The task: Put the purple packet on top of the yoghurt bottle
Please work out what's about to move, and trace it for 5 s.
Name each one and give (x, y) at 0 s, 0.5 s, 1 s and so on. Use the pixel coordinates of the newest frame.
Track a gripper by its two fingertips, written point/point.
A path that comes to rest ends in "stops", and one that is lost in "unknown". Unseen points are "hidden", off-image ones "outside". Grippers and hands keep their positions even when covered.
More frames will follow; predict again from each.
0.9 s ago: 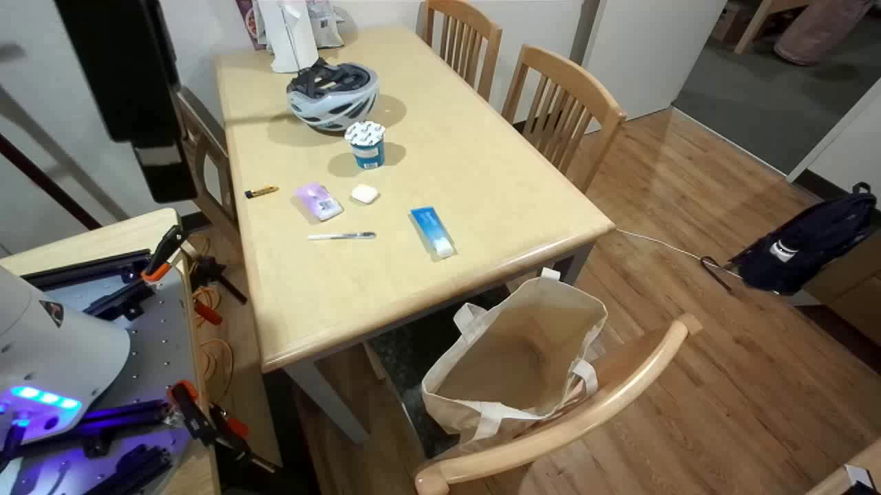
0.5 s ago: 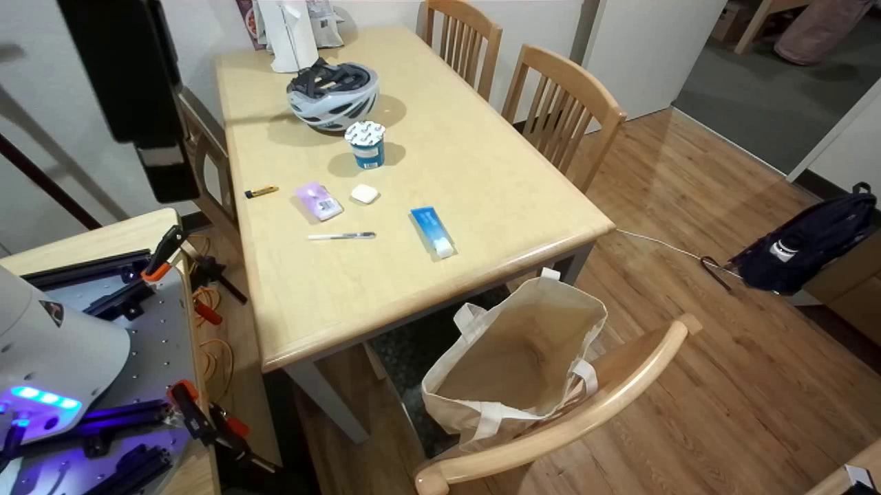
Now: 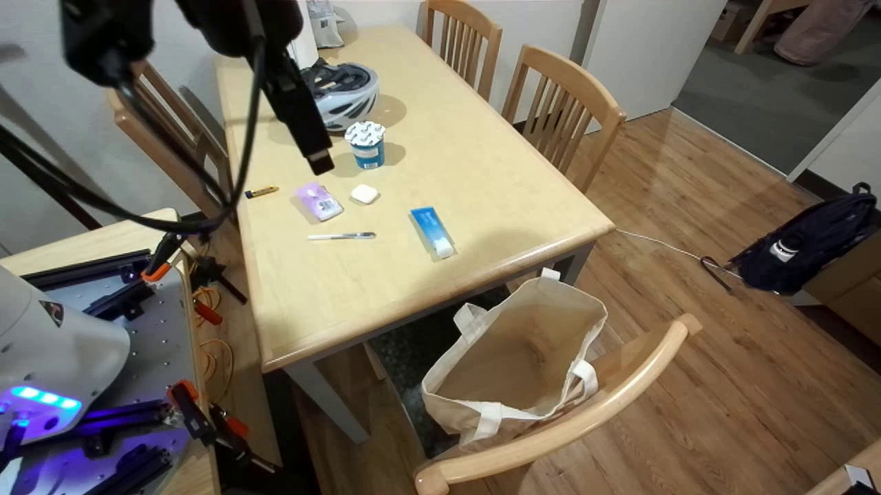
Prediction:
gripper: (323, 170)/(297, 122) (349, 162)/(320, 122) (351, 136)/(307, 107) (350, 135)/(301, 109) (346, 133)/(295, 115) (333, 131)/(280, 117) (321, 141)/(274, 129) (337, 143)/(292, 143) (349, 133)/(309, 142) (332, 153)/(292, 163) (325, 169)/(287, 181)

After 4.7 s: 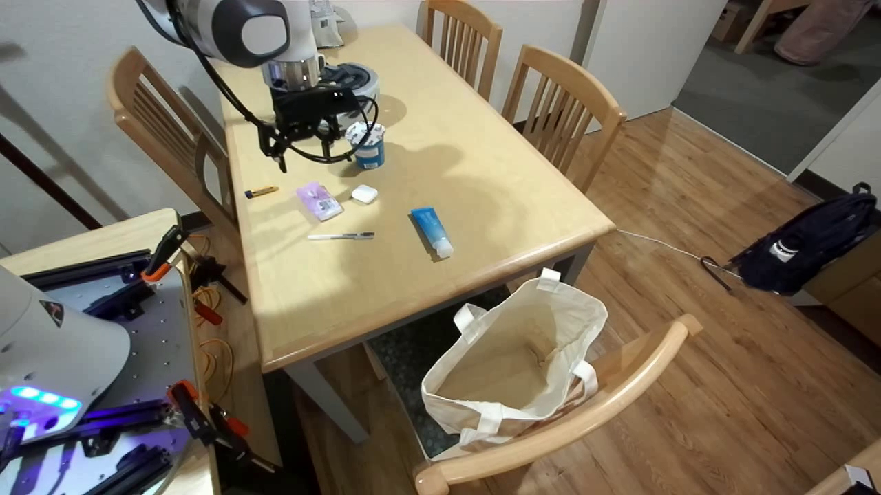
purple packet: (319, 202) (319, 202) (319, 202) (320, 202) (323, 201) (325, 191) (350, 143) (358, 129) (363, 124) (364, 130) (363, 132)
gripper: (326, 159)/(286, 170) (327, 177)/(289, 190) (332, 190)/(296, 204) (336, 185)/(302, 200) (331, 193)/(310, 203) (323, 188)/(318, 191) (347, 147)/(343, 149) (355, 124)/(350, 127) (359, 120)/(355, 123) (366, 124)/(352, 134) (375, 117)/(346, 133)

